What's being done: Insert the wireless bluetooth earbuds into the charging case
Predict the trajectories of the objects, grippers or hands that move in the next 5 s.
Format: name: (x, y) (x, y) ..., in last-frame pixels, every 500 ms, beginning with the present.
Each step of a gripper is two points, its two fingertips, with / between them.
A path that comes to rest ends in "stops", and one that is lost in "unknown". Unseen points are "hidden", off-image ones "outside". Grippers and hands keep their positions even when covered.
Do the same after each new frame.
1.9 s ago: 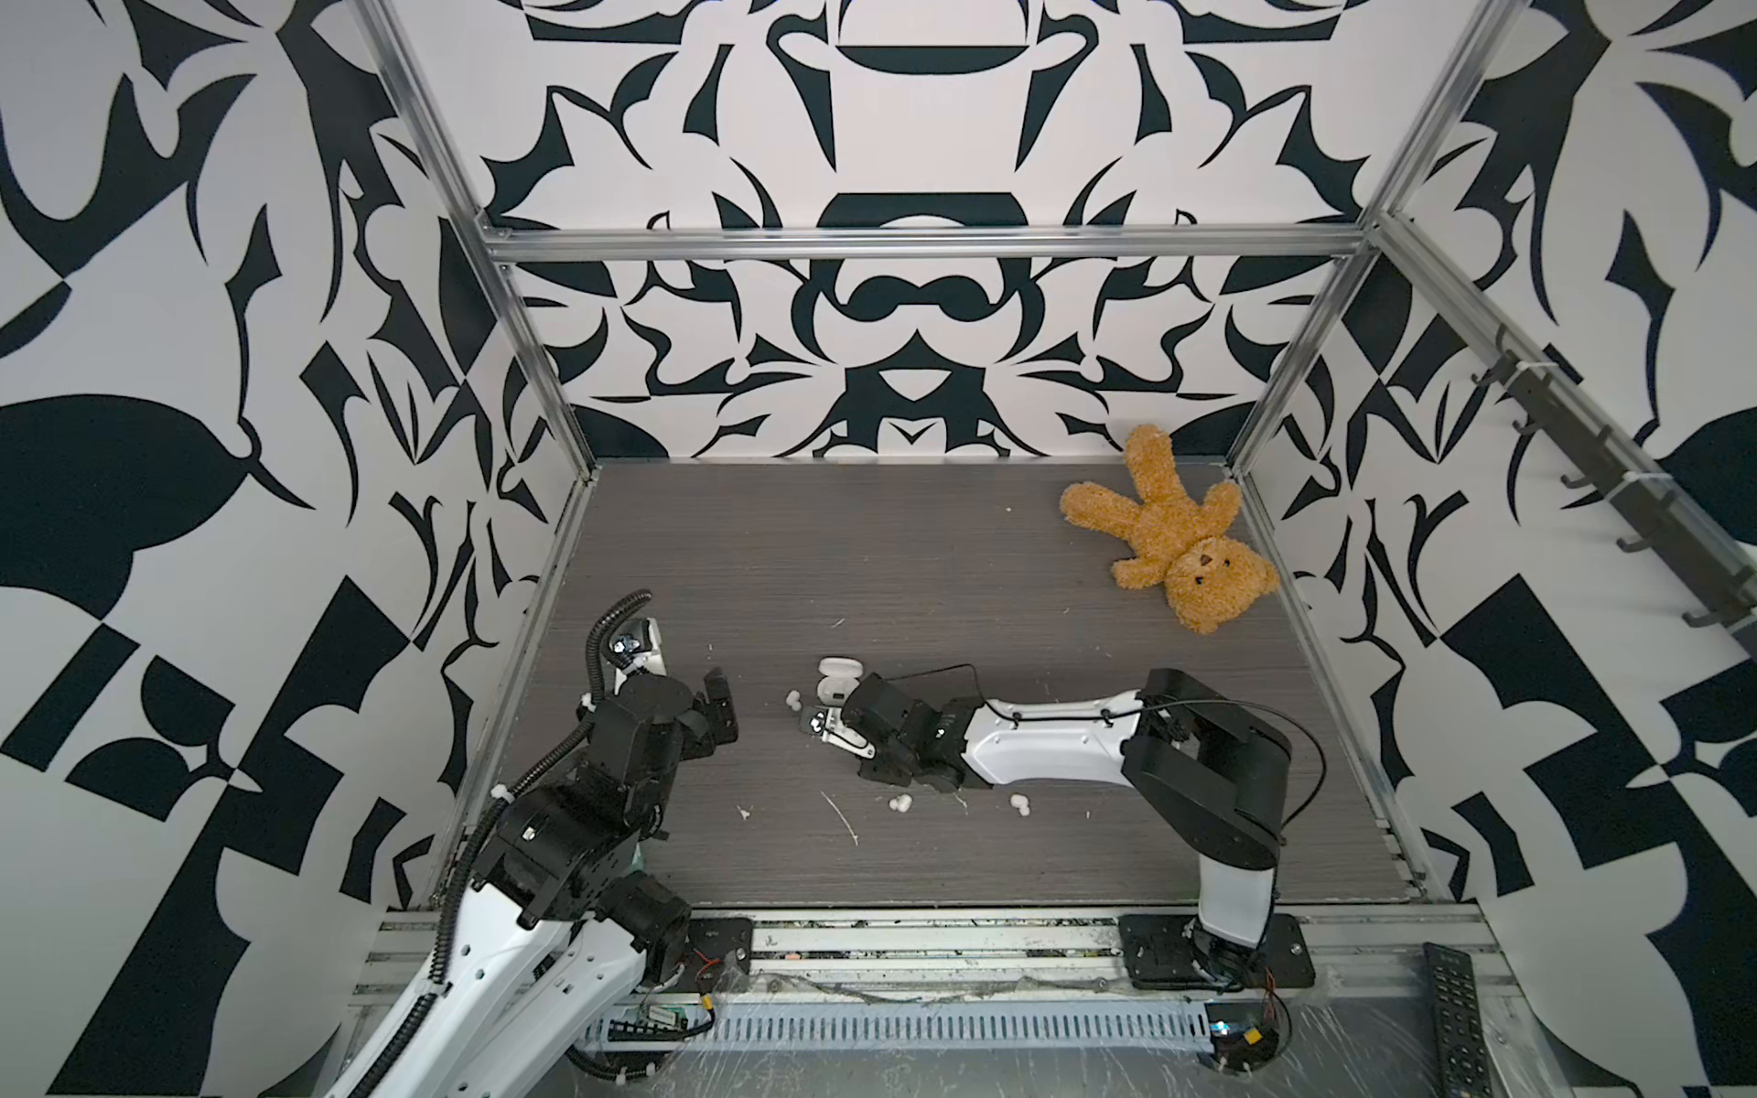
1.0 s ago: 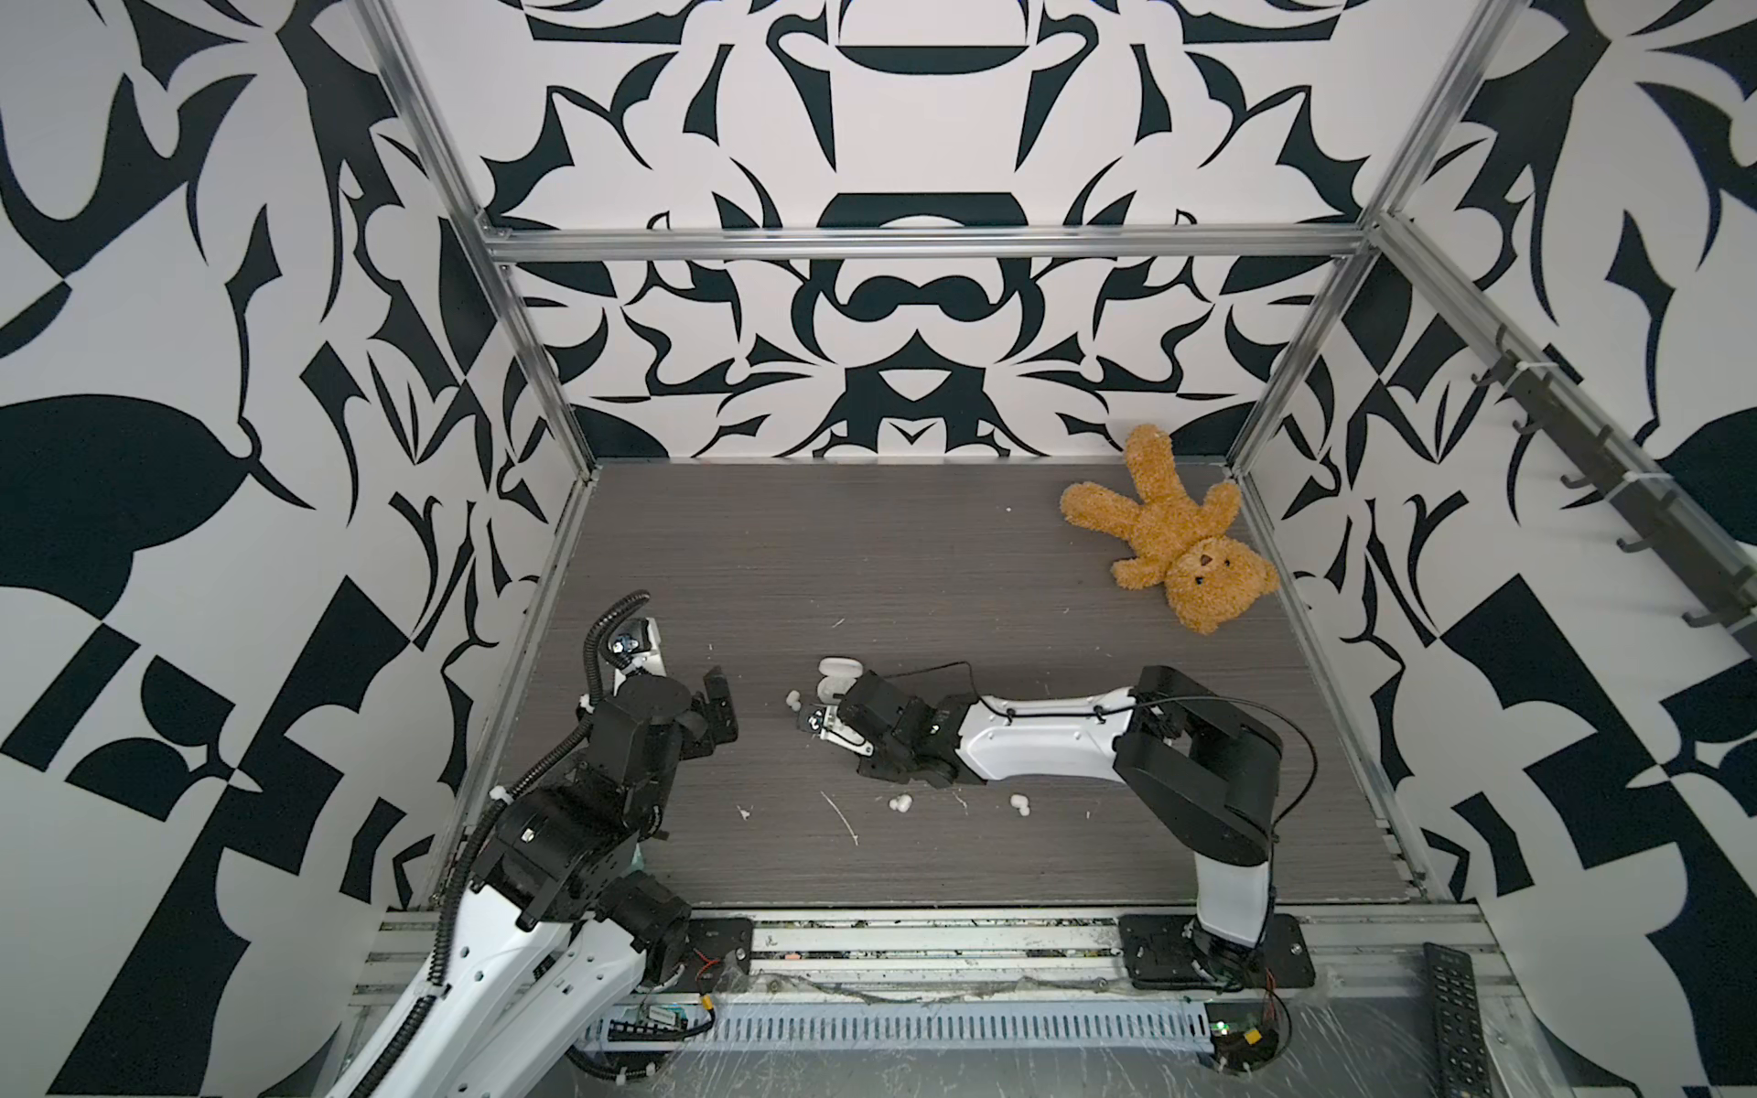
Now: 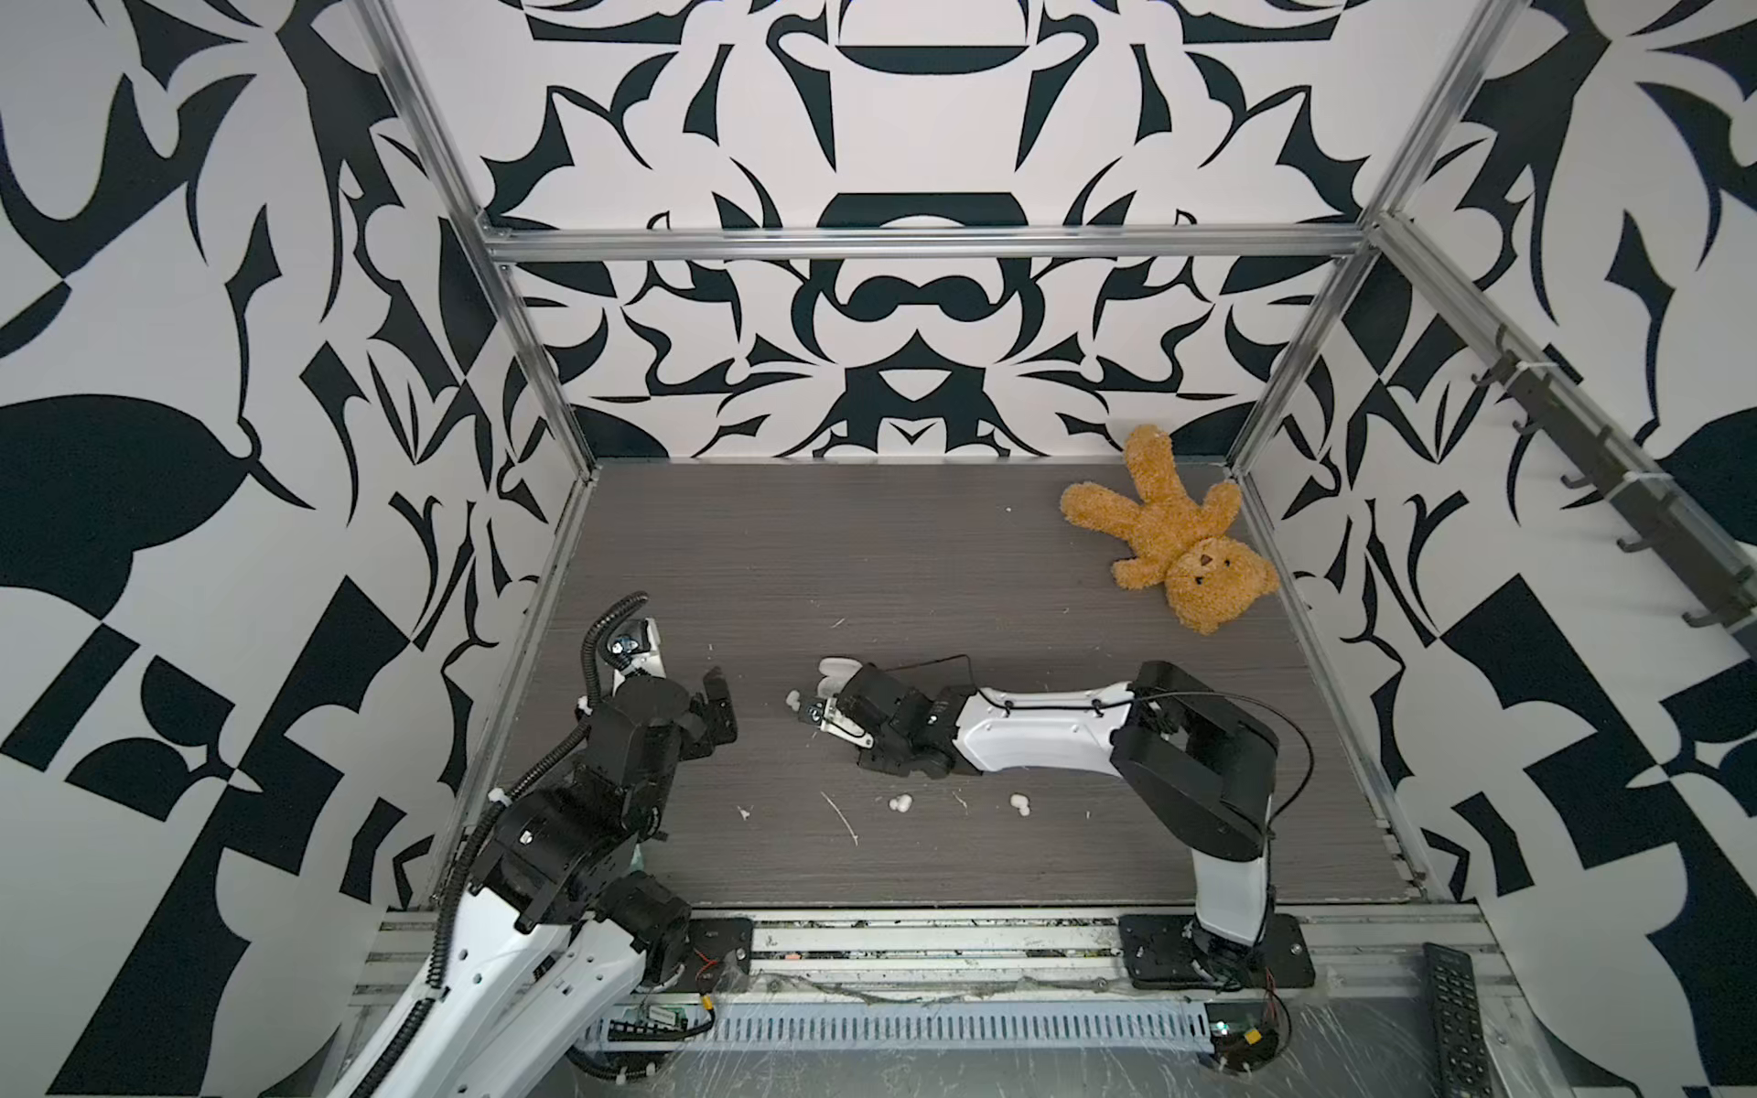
robot's right gripper: (868, 730)/(872, 712) (863, 732)/(870, 707) (863, 729)/(869, 708) (864, 730)/(869, 712) (859, 727)/(864, 710) (862, 725)/(866, 713) (866, 733)/(869, 722) (869, 741)/(875, 729) (871, 745)/(881, 724) (871, 751)/(886, 722) (866, 766)/(882, 738)

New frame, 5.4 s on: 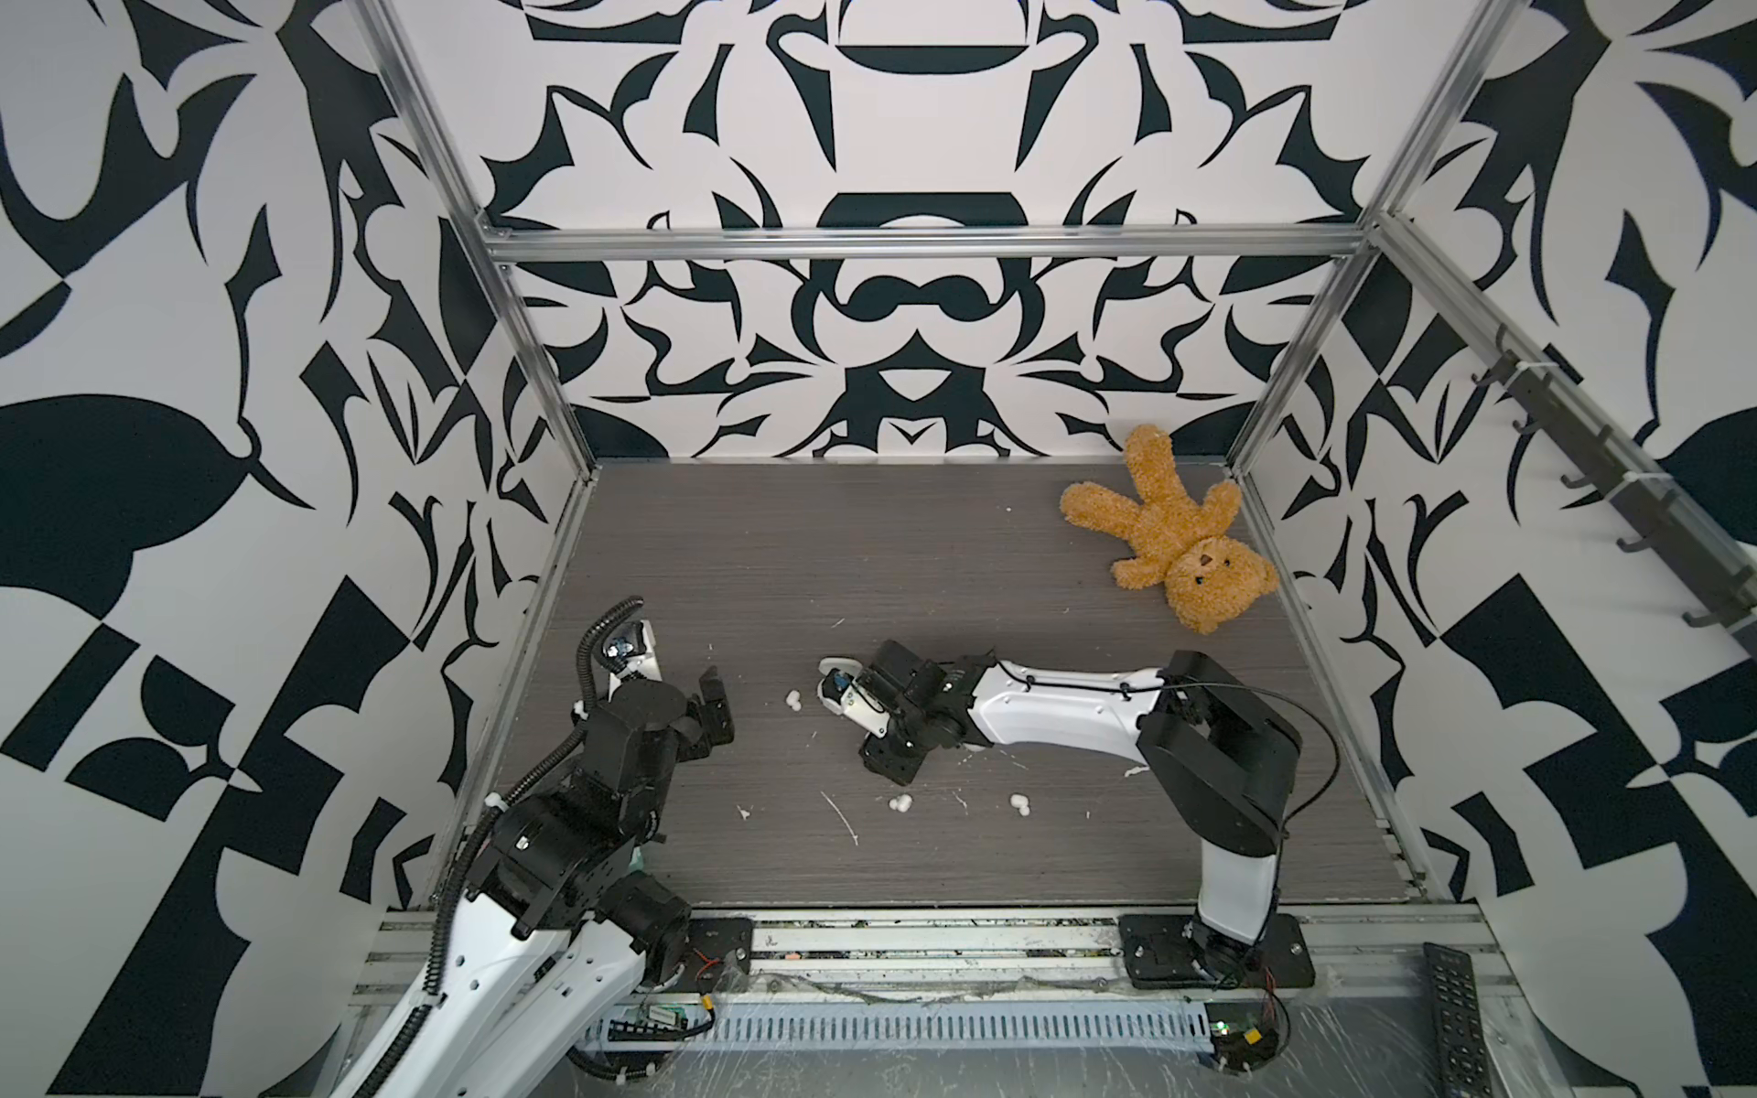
robot's right gripper: (868, 768)/(884, 742) (866, 766)/(883, 739) (862, 757)/(879, 730) (861, 756)/(878, 730) (862, 759)/(879, 734) (864, 765)/(882, 742) (861, 773)/(879, 752) (835, 793)/(854, 770) (843, 761)/(856, 726) (868, 768)/(871, 730) (867, 753)/(865, 727)

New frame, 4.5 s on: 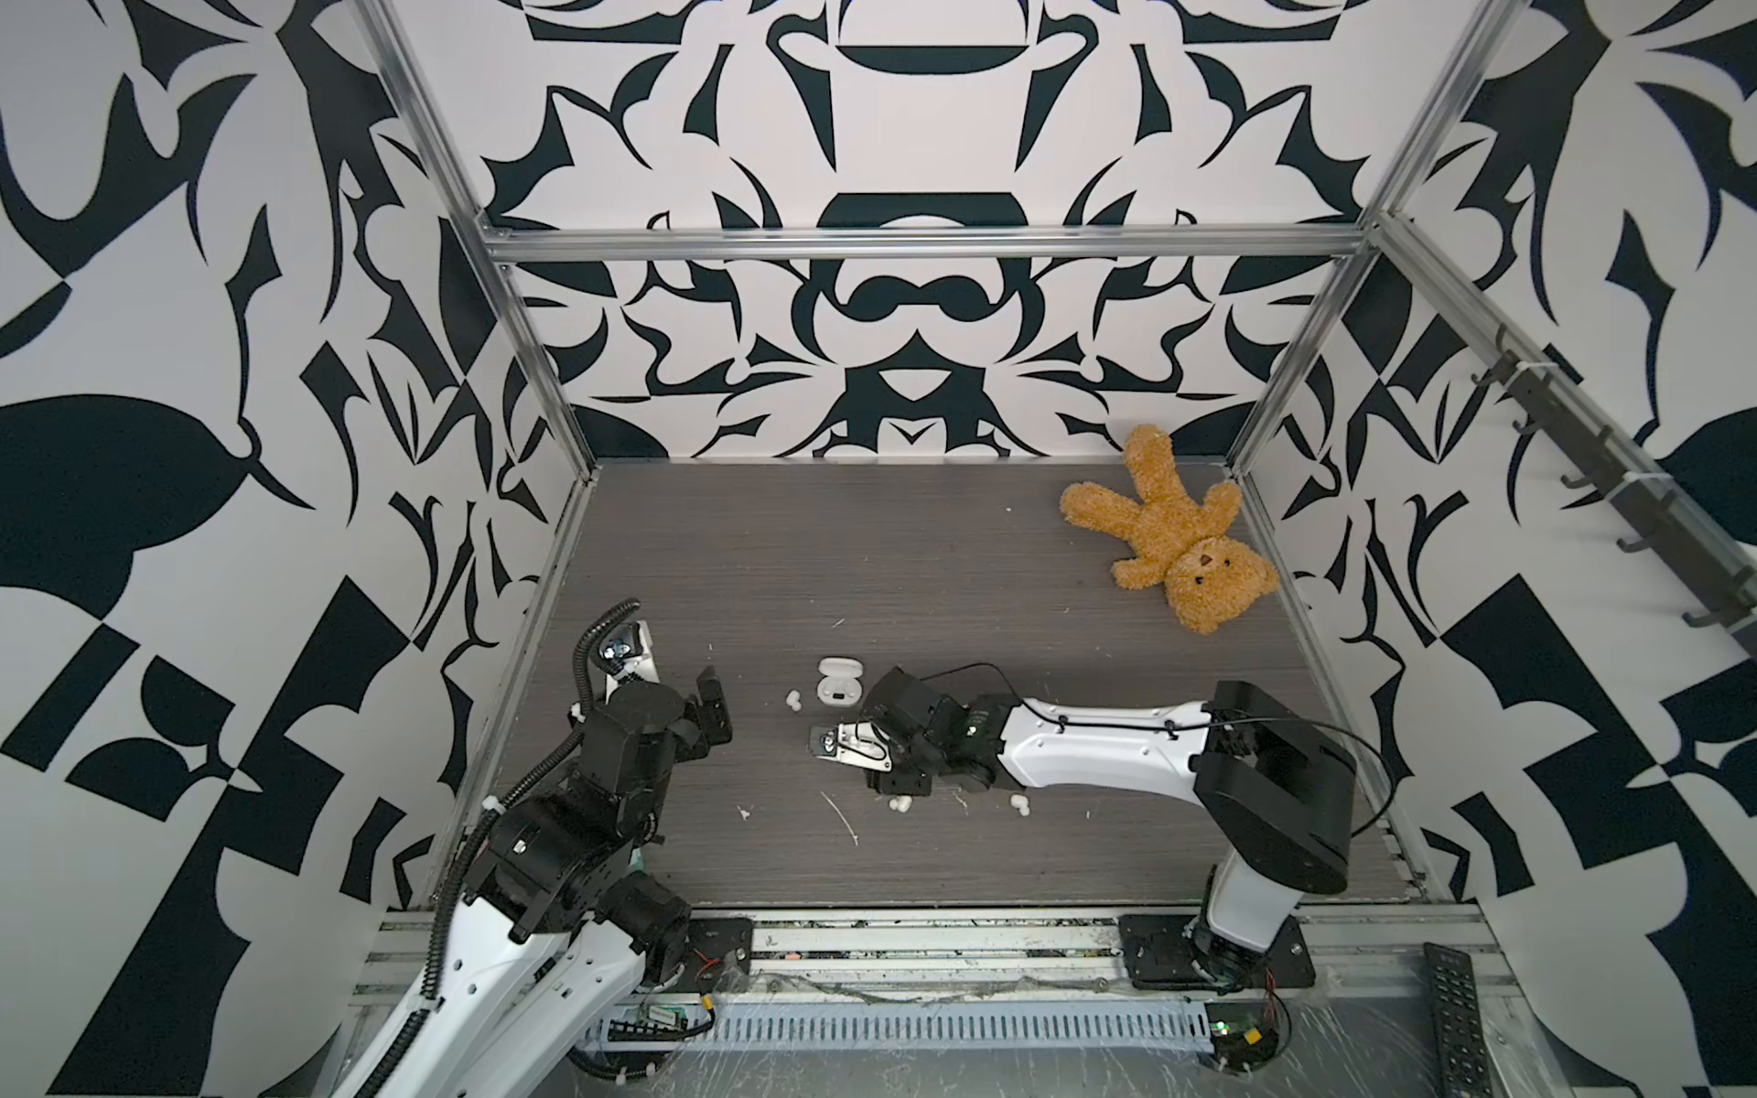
robot's right gripper: (868, 768)/(871, 730) (867, 753)/(865, 727) (870, 755)/(867, 729) (874, 753)/(870, 730) (870, 750)/(866, 729) (860, 748)/(856, 729) (856, 747)/(853, 729) (856, 745)/(854, 729) (857, 742)/(856, 728) (858, 739)/(858, 729) (862, 716)/(864, 707)

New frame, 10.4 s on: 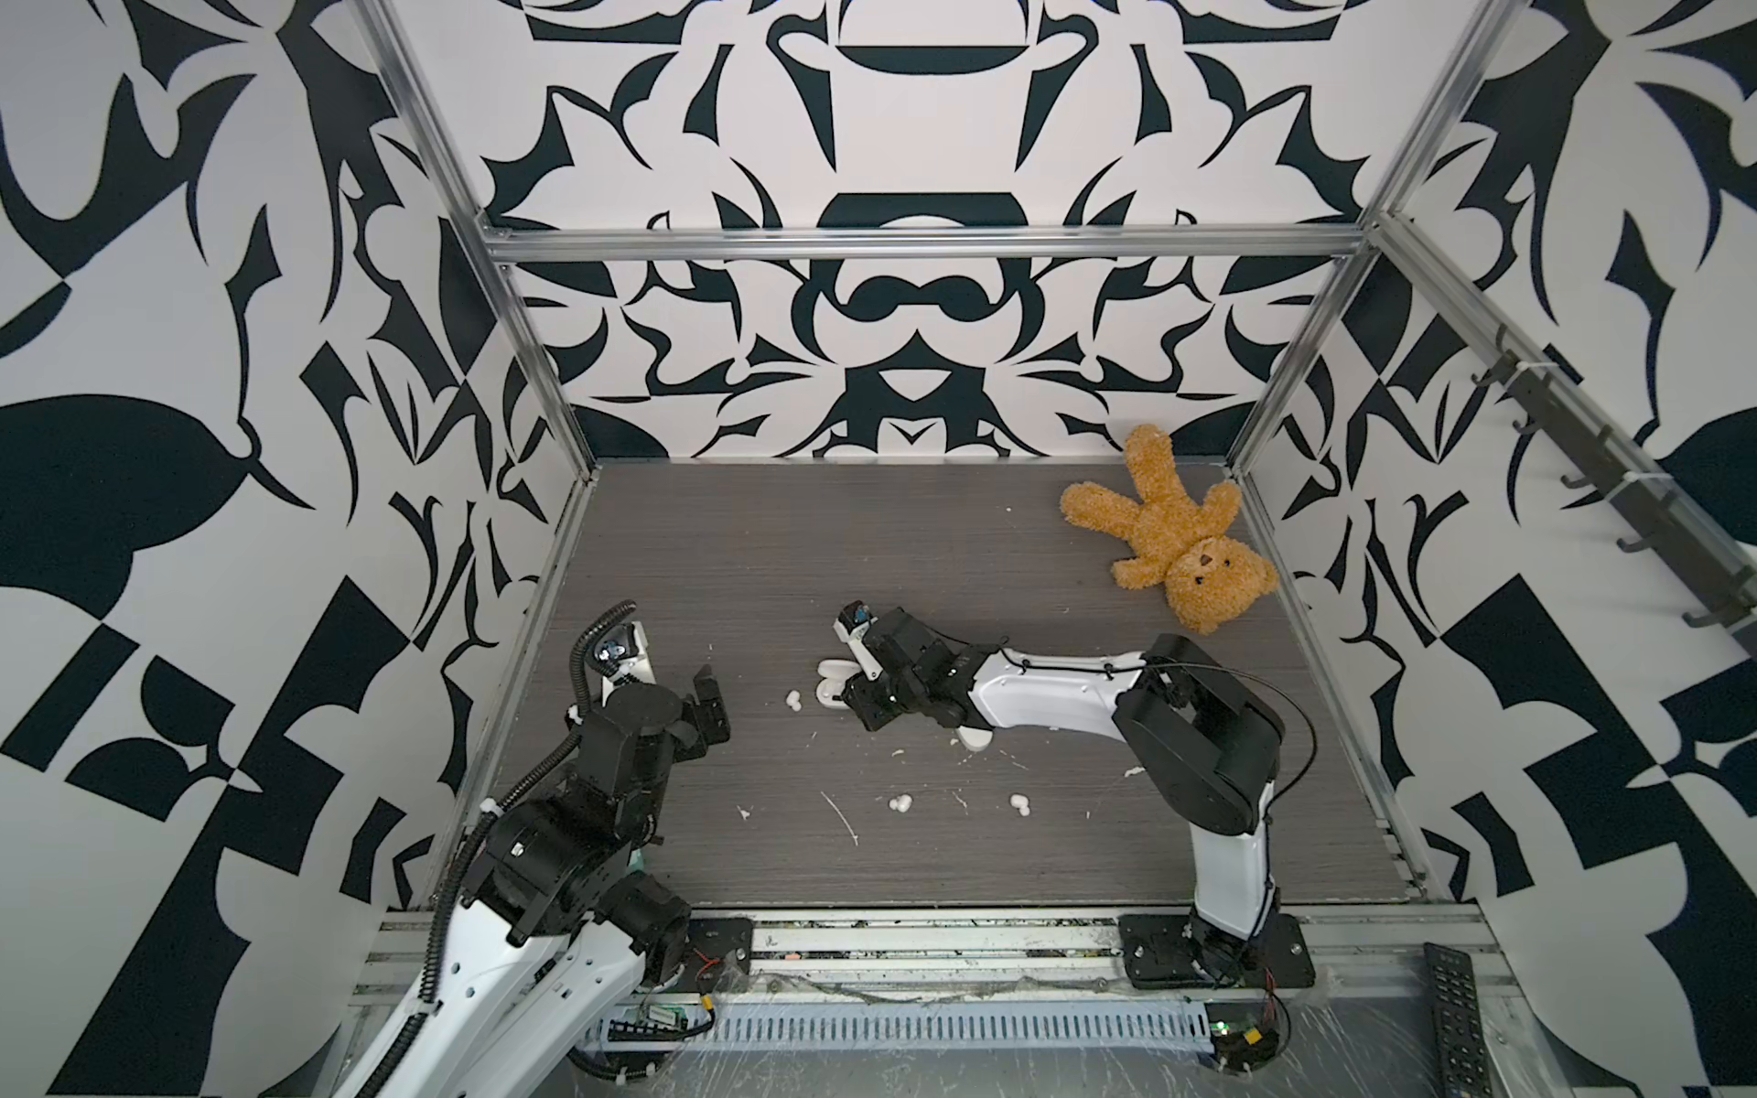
robot's left gripper: (621, 688)/(708, 671) (621, 688)/(708, 671) (621, 688)/(708, 671) (643, 689)/(729, 678) (614, 686)/(702, 668) (579, 691)/(669, 663) stops
robot's right gripper: (843, 698)/(863, 686) (844, 698)/(865, 685) (840, 682)/(865, 667) (833, 686)/(891, 657) (796, 674)/(869, 657) (772, 710)/(820, 699) (765, 703)/(800, 697) stops

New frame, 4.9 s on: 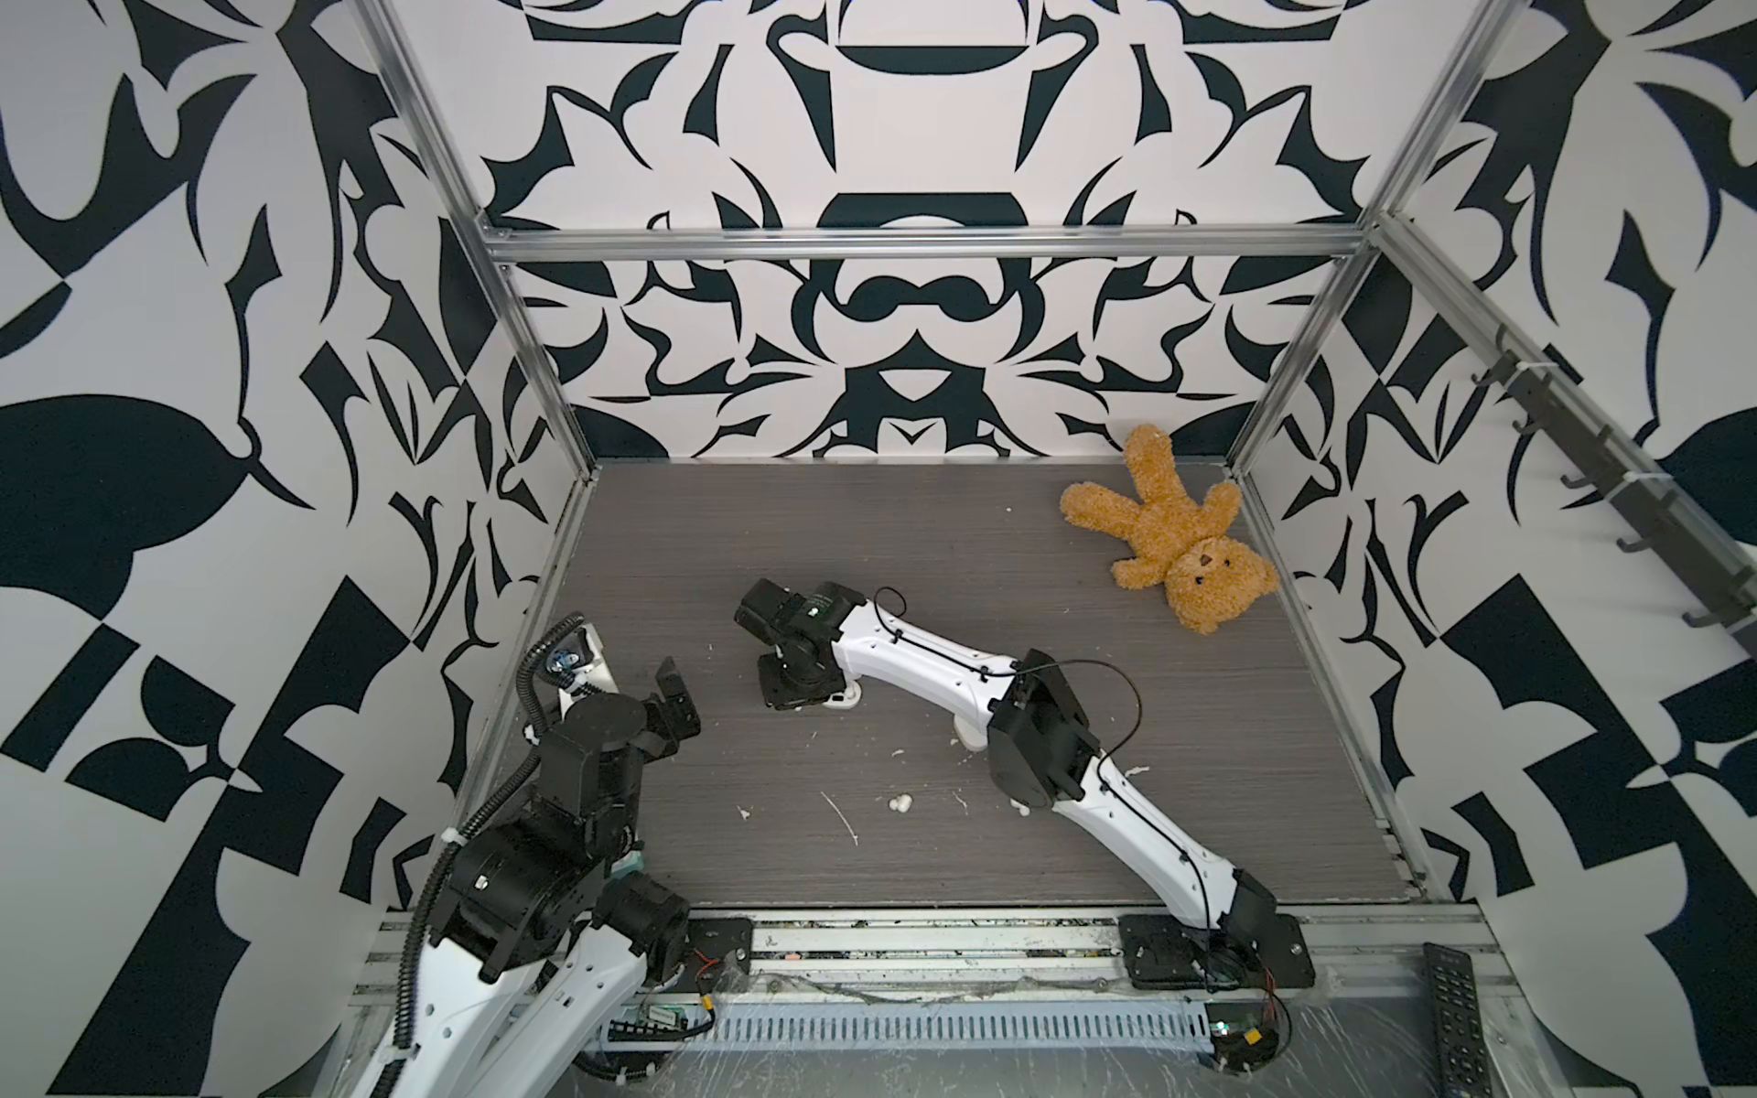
robot's right gripper: (781, 702)/(795, 699) (779, 706)/(793, 703) (785, 714)/(794, 712) (812, 752)/(821, 750) (822, 767)/(832, 765) (811, 760)/(847, 749) (802, 750)/(832, 741) (809, 759)/(825, 758) (811, 765)/(830, 766) (820, 774)/(830, 773) (828, 774)/(837, 773)

